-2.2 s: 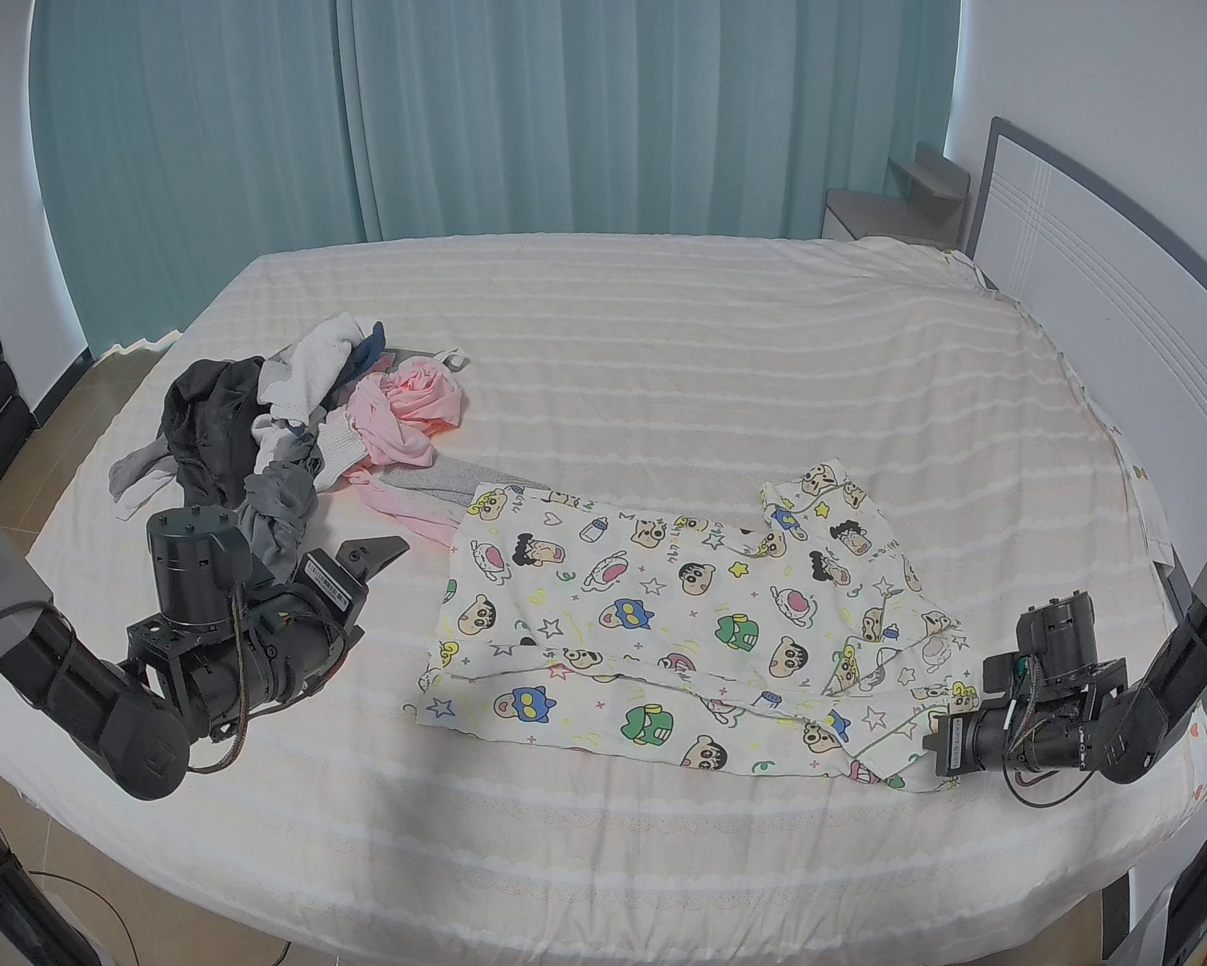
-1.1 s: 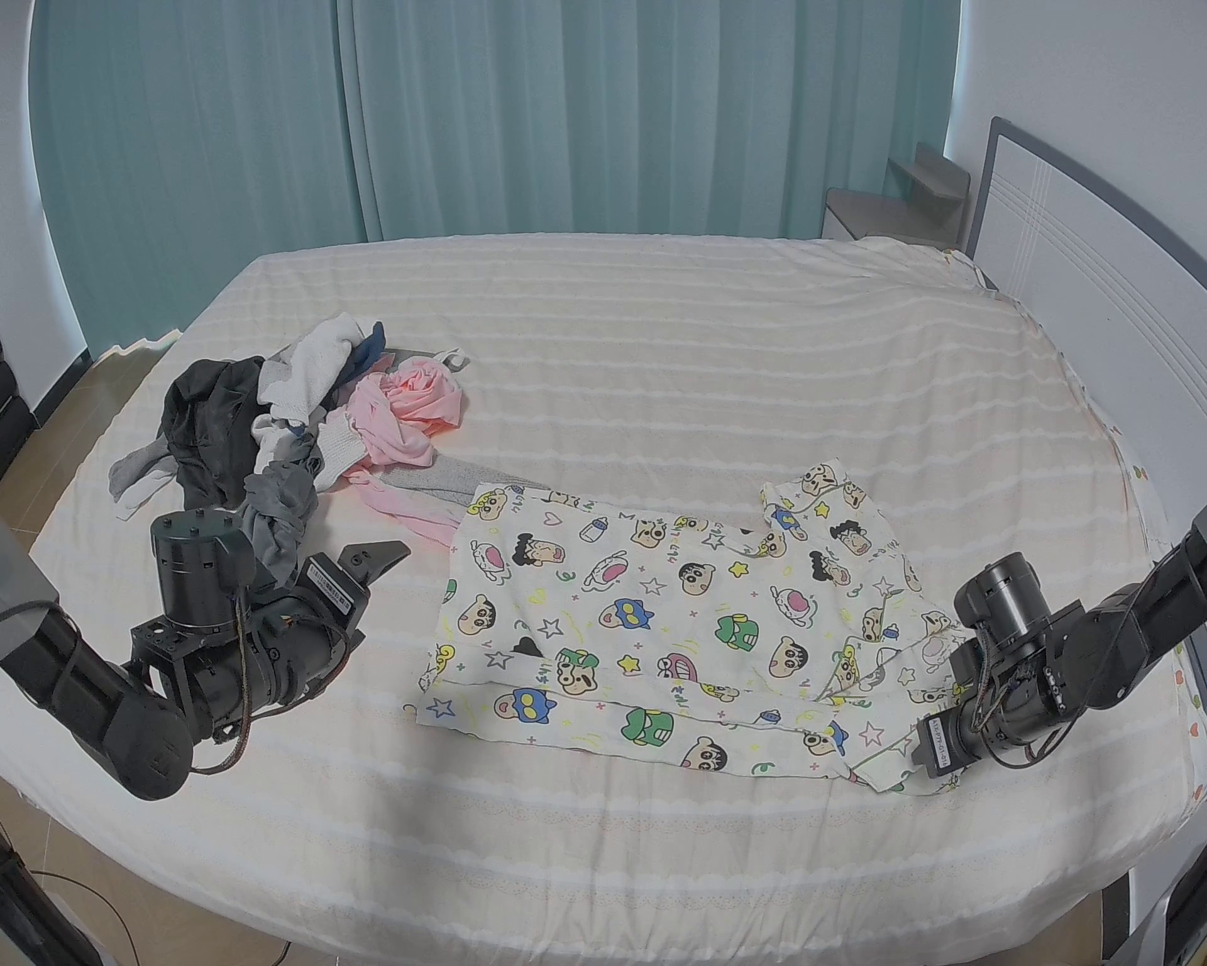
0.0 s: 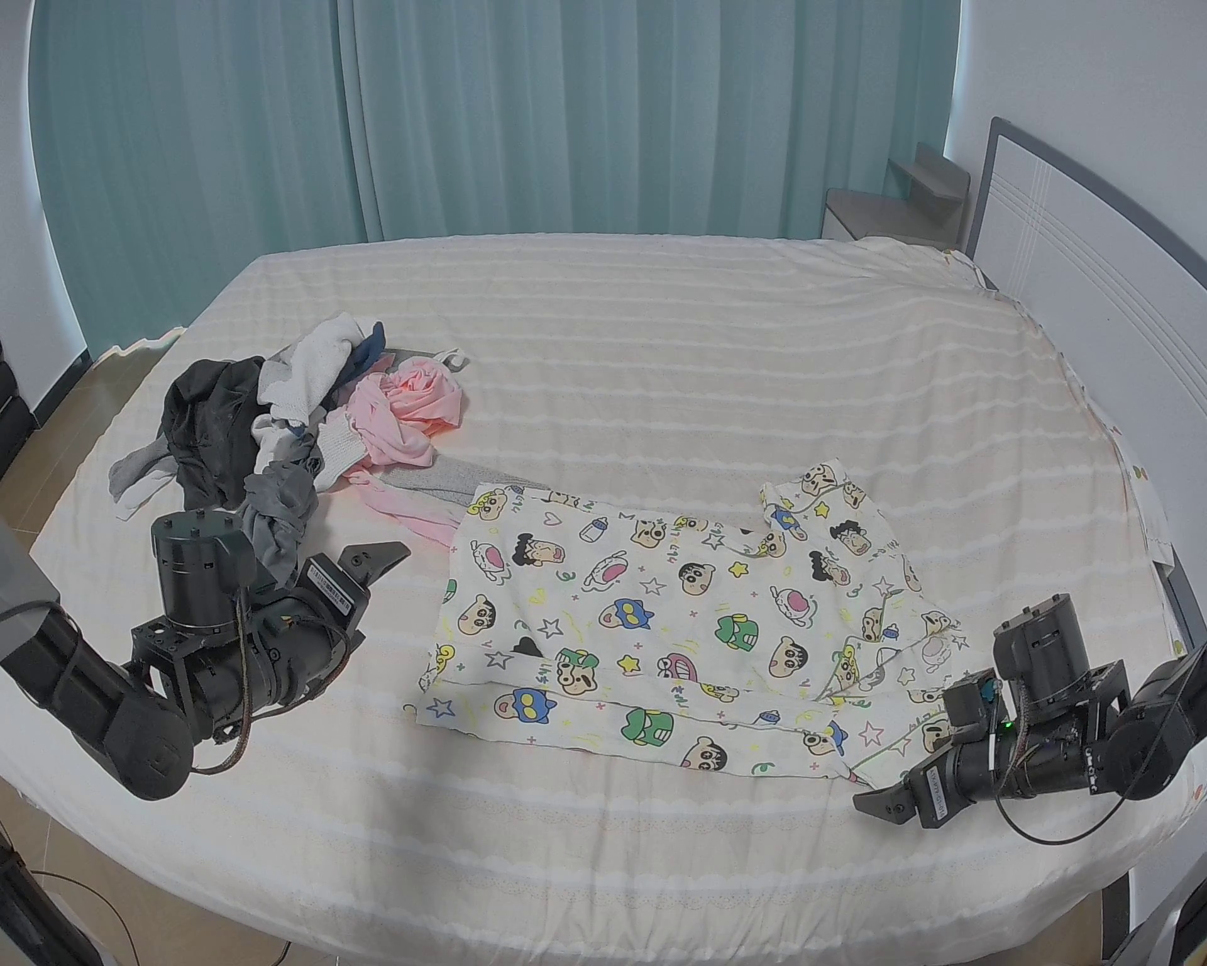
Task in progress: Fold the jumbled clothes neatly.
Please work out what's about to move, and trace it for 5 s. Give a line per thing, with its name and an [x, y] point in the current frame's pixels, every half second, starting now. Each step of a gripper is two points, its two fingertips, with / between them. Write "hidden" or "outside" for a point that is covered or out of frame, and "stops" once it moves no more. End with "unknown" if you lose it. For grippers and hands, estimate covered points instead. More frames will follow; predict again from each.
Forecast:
robot's right gripper: [857, 787]/[935, 737] [812, 789]/[892, 741] [794, 751]/[876, 709] [828, 722]/[847, 713] [837, 713]/[841, 712] [812, 716]/[816, 715] [799, 701]/[803, 700] [803, 687]/[807, 686] [758, 674]/[842, 661] [788, 648]/[873, 642] [876, 677]/[950, 674]

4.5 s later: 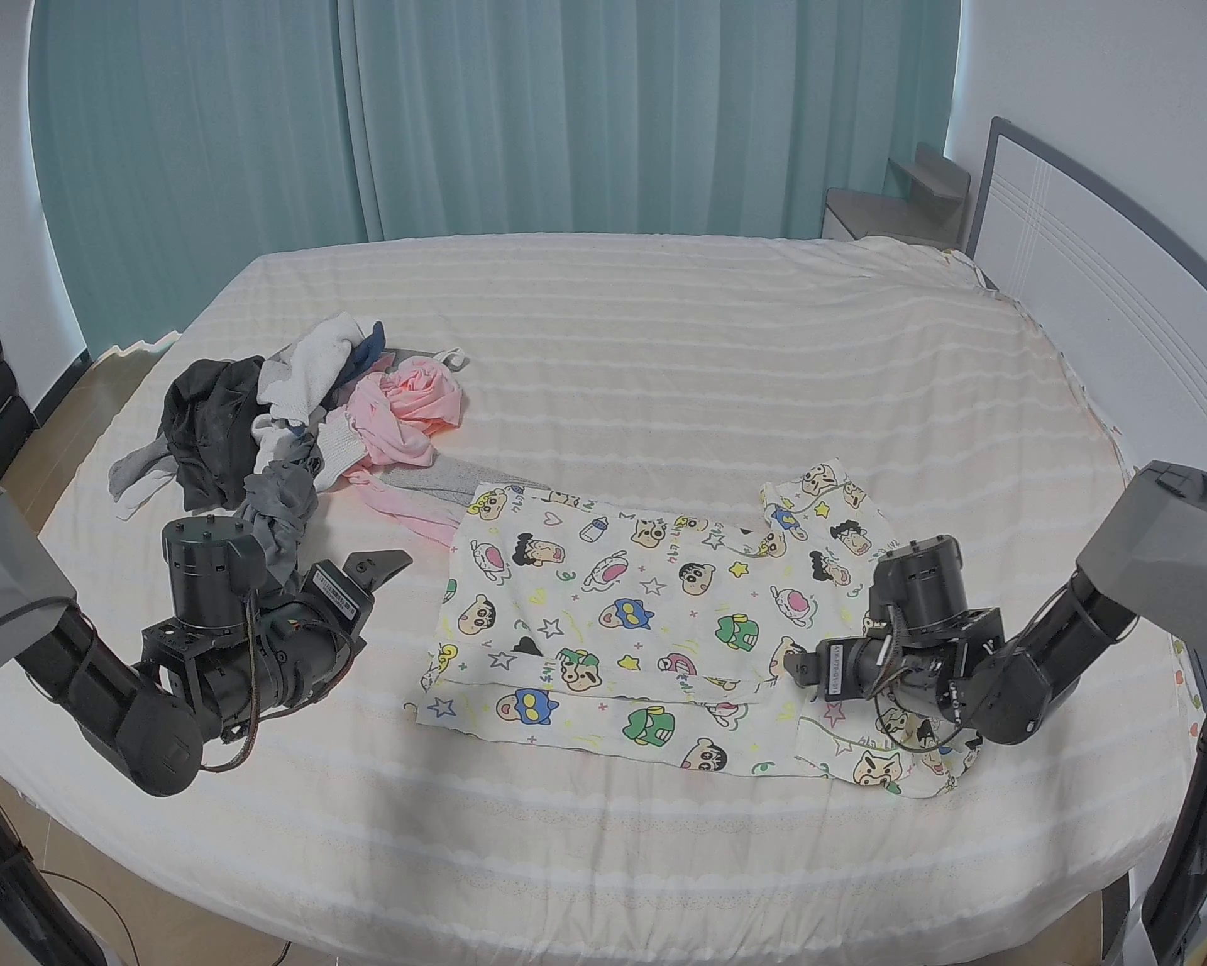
robot's left gripper: [358, 637]/[400, 558] [358, 636]/[400, 557] [358, 637]/[399, 558] [358, 639]/[400, 560] [361, 644]/[403, 566] [362, 645]/[405, 568] [406, 674]/[443, 591] [457, 743]/[512, 674] [445, 747]/[503, 685] [447, 710]/[480, 672] [446, 681]/[448, 678]
robot's right gripper: [788, 648]/[873, 642] [876, 677]/[950, 674] [882, 710]/[948, 704] [913, 707]/[916, 706] [930, 705]/[933, 704] [904, 713]/[957, 707] [938, 666]/[1003, 674] [965, 696]/[1024, 711] [964, 703]/[1024, 718] [956, 706]/[1015, 722] [941, 754]/[1000, 777]

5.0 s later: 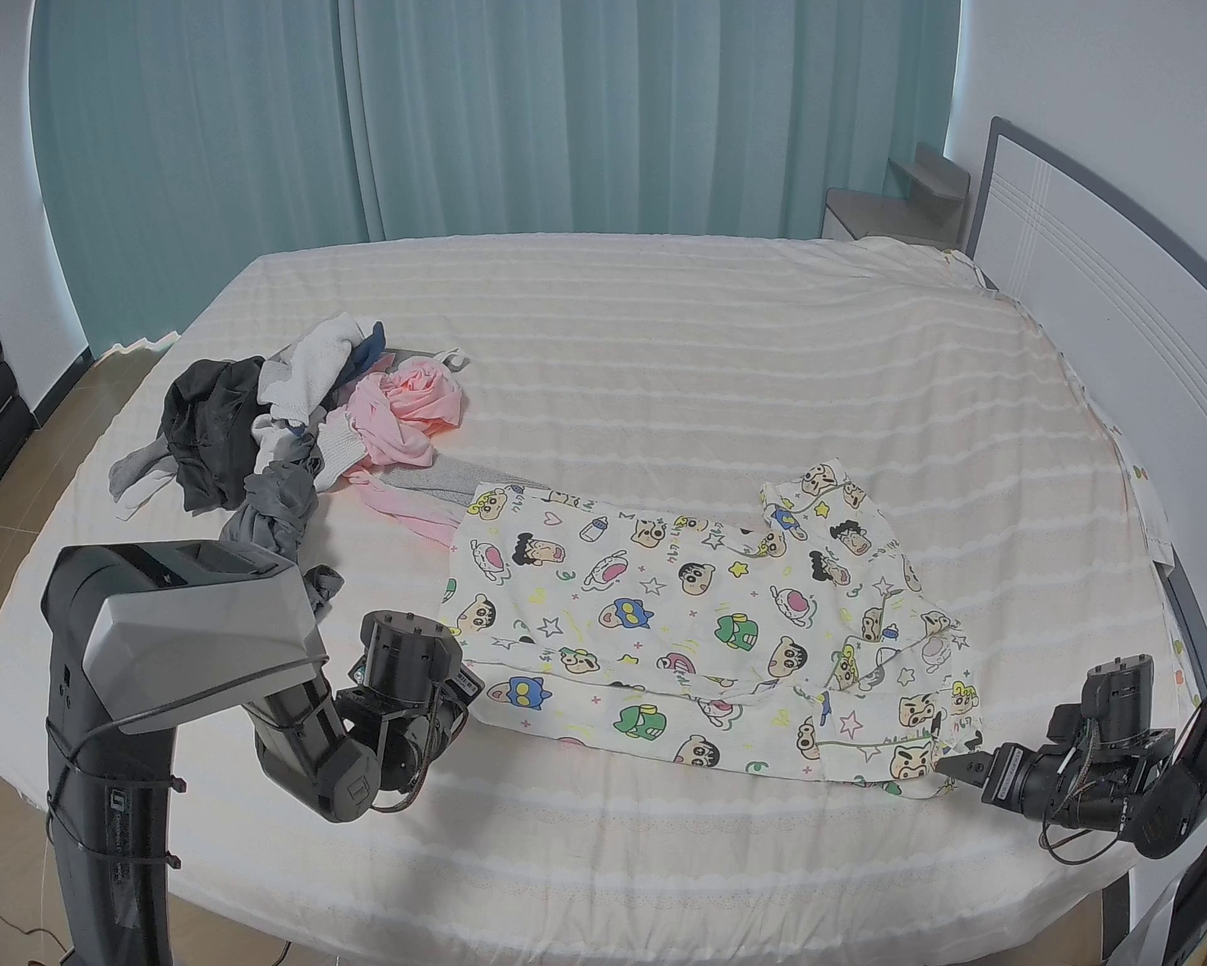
robot's left gripper: [446, 681]/[448, 678] [441, 689]/[444, 686] [442, 690]/[445, 688] [442, 690]/[444, 687] [442, 693]/[444, 690] [442, 694]/[444, 691] [442, 694]/[444, 691] [442, 694]/[444, 691] [450, 718]/[453, 716] [433, 740]/[436, 738] [427, 734]/[430, 732]
robot's right gripper: [941, 754]/[1000, 777] [925, 757]/[985, 772] [919, 746]/[977, 761] [911, 744]/[967, 754] [913, 731]/[968, 743] [914, 745]/[970, 756] [903, 746]/[961, 757] [925, 750]/[930, 751] [930, 751]/[934, 752] stops

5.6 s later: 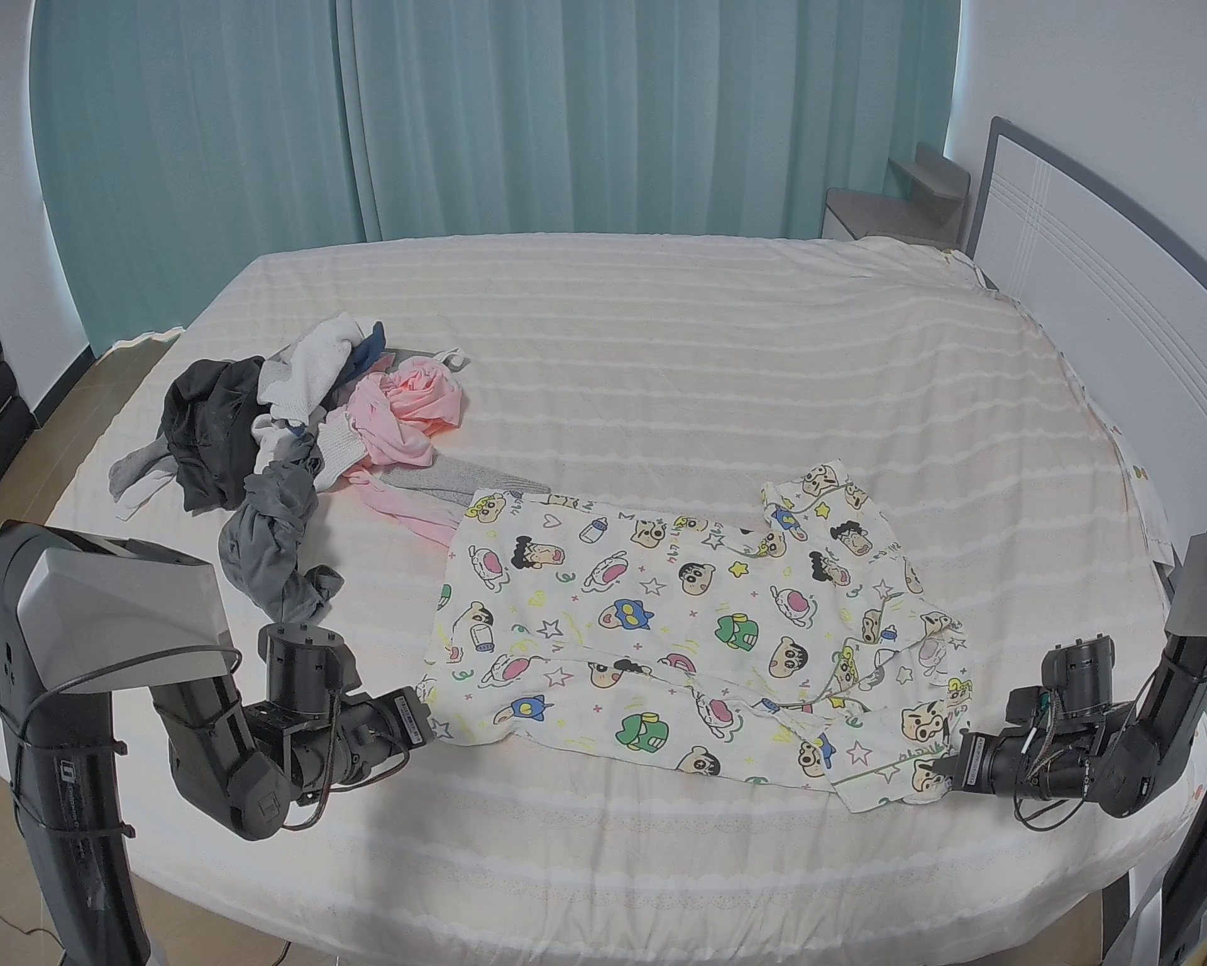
white cartoon-print shirt: [700, 642] [700, 642] [700, 642] [700, 642] [696, 649] [692, 656] [686, 669] [678, 698] [675, 706] stops
robot's left gripper: [420, 707]/[423, 705] [367, 697]/[424, 684] [372, 693]/[437, 677] [418, 699]/[481, 684] [451, 712]/[468, 709] [439, 711]/[443, 710] [415, 746]/[419, 745] [401, 789]/[405, 789] [396, 794]/[405, 794] [355, 775]/[423, 766] [313, 685]/[371, 652]
robot's right gripper: [935, 755]/[940, 756] [935, 755]/[939, 756] [935, 755]/[939, 756] [936, 755]/[940, 756] [937, 757]/[941, 758] [943, 756]/[948, 756] [951, 771]/[955, 772] [956, 805]/[960, 805] [950, 803]/[954, 803] [929, 771]/[992, 775] [986, 688]/[1048, 699]

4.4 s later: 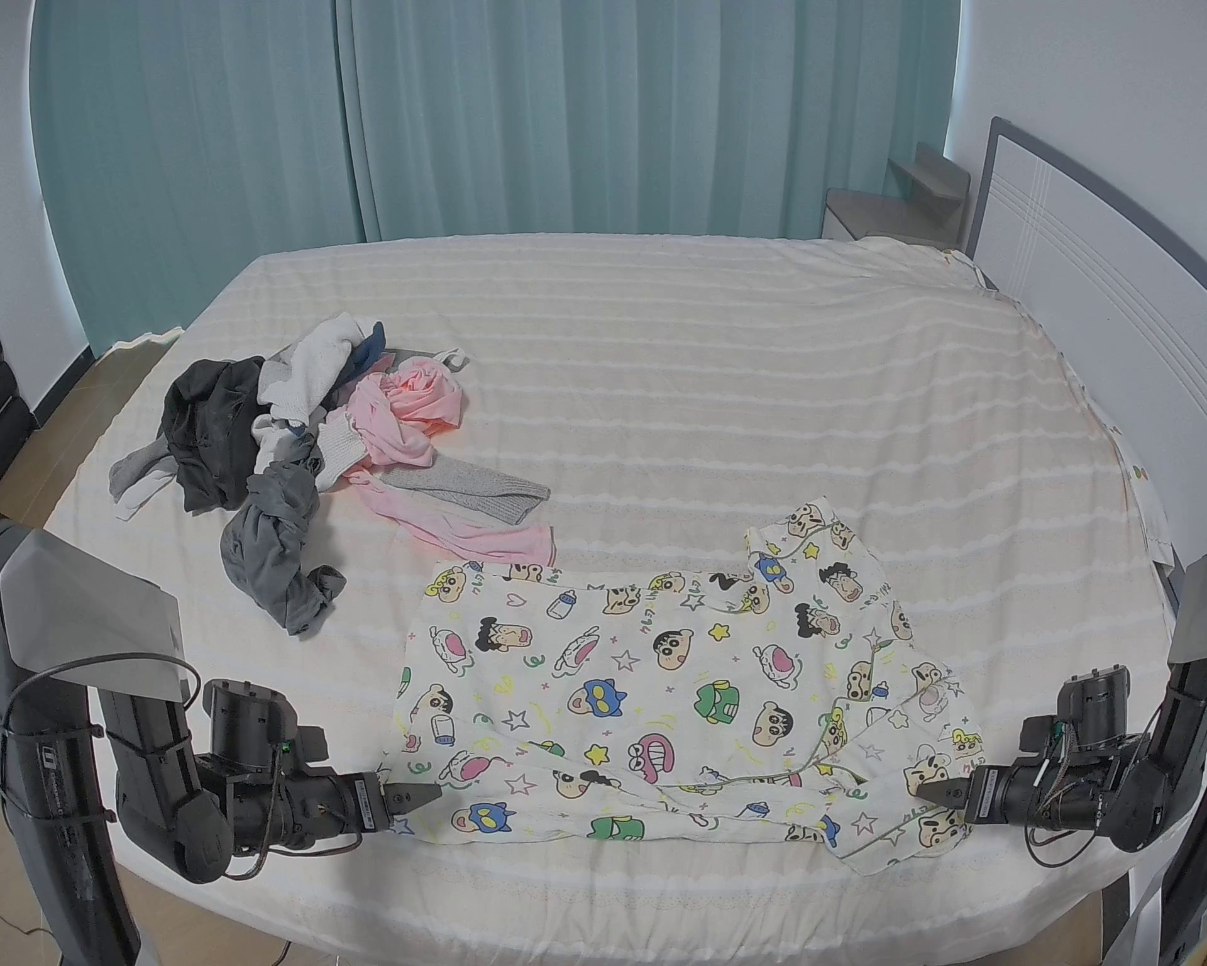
white cartoon-print shirt: [675, 707] [675, 707] [676, 716] [678, 731] [680, 746] stops
robot's left gripper: [363, 795]/[433, 787] [319, 704]/[378, 675] [313, 658]/[366, 616] [327, 620]/[376, 572] [354, 621]/[417, 582] [390, 595]/[459, 575] [403, 615]/[471, 598] [419, 631]/[488, 616] [411, 608]/[481, 593] [442, 621]/[488, 611] [447, 585]/[450, 585]
robot's right gripper: [921, 780]/[983, 783] [977, 702]/[1039, 712] [1001, 658]/[1063, 671] [1004, 628]/[1067, 639] [980, 627]/[1044, 634] [950, 660]/[1017, 659] [949, 661]/[1016, 659] [947, 668]/[1014, 665] [946, 668]/[1013, 666] [941, 673]/[1008, 671] [916, 612]/[983, 618]

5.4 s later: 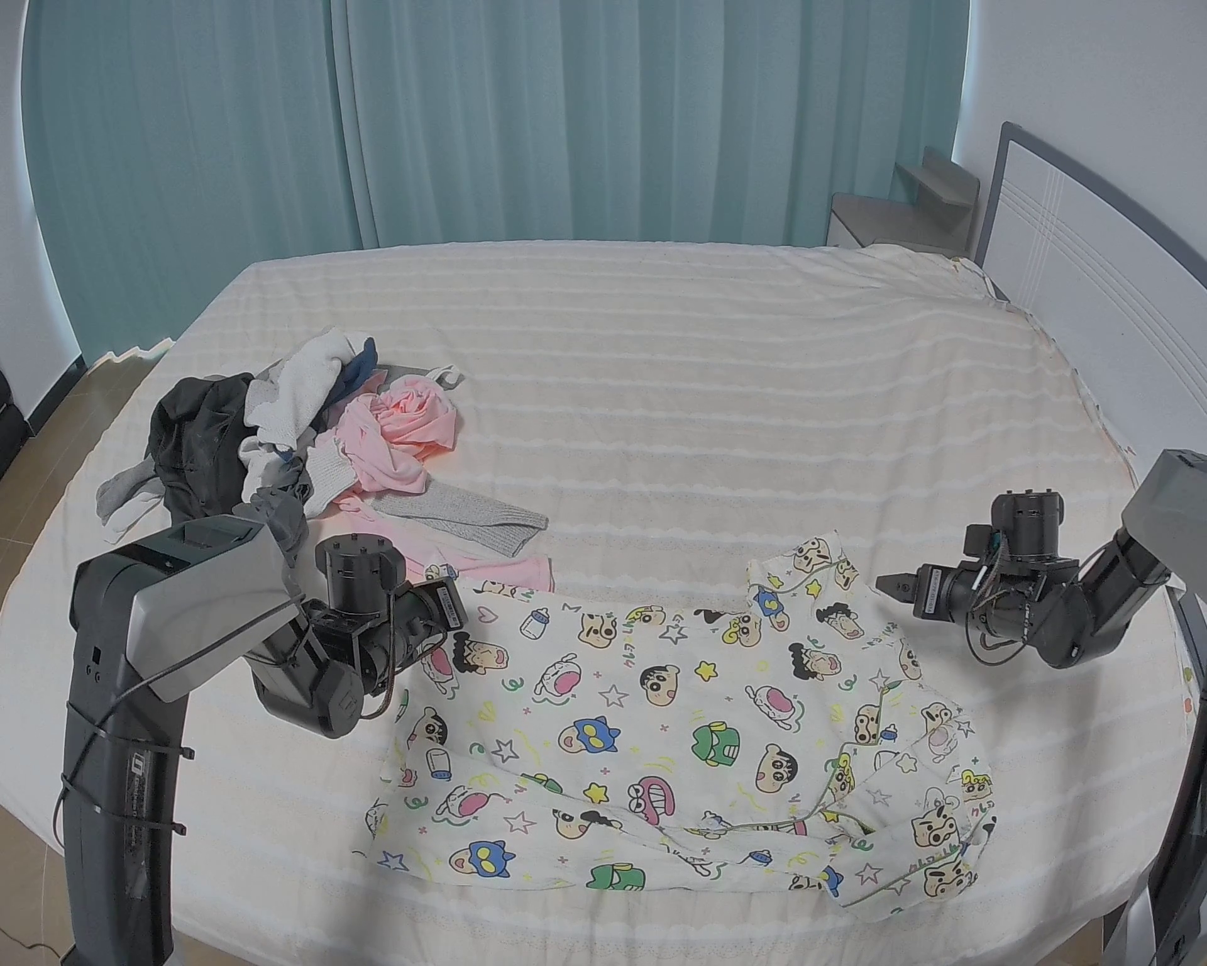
robot's left gripper: [437, 580]/[441, 579] [437, 585]/[440, 584] [435, 588]/[438, 587] [435, 588]/[438, 587] [434, 590]/[437, 589] [433, 590]/[437, 590] [417, 570]/[421, 569] [415, 555]/[418, 554] [407, 568]/[411, 567] [397, 606]/[401, 606] [397, 656]/[400, 656]
robot's right gripper: [880, 571]/[943, 580] [850, 586]/[911, 594] [827, 592]/[888, 598] [823, 597]/[885, 600] [799, 620]/[862, 615] [840, 599]/[858, 599] [854, 578]/[856, 578] [872, 554]/[875, 555] [885, 561]/[887, 562] [897, 601]/[899, 602] [912, 667]/[914, 667]

